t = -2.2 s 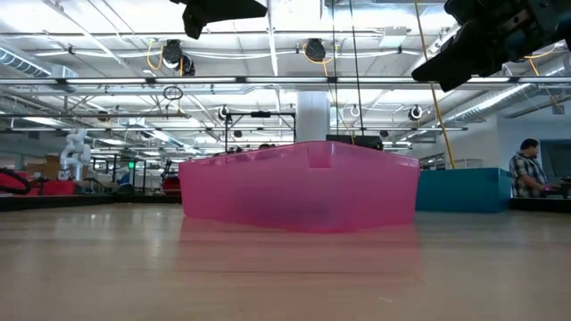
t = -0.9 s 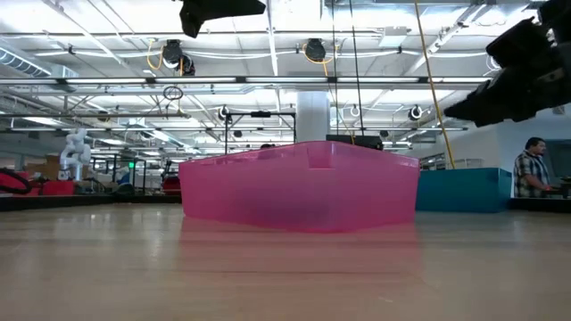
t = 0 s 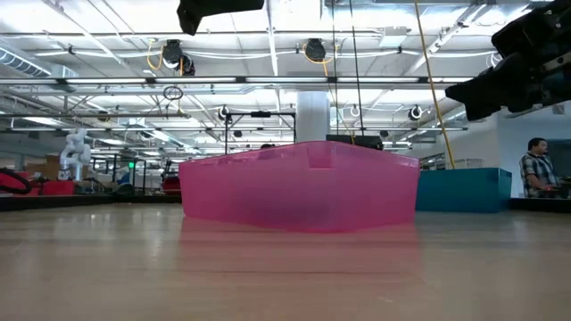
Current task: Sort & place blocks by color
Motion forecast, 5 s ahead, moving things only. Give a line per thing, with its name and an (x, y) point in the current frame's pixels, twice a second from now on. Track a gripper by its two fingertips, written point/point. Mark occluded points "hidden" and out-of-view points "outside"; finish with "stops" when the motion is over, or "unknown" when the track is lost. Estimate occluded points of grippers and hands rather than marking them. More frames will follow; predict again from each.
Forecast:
robot's left gripper: (263, 3)/outside outside (261, 8)/outside (269, 29)/(269, 24) (213, 20)/(213, 20) (159, 61)/(159, 61) (151, 83)/(151, 83) (141, 97)/(141, 97) (128, 77)/(128, 77) (133, 74)/(133, 74) (139, 78)/(139, 78)
robot's right gripper: (453, 102)/(453, 102) (455, 84)/(455, 84) (457, 85)/(457, 85) (457, 84)/(457, 84) (456, 77)/(456, 77) stops

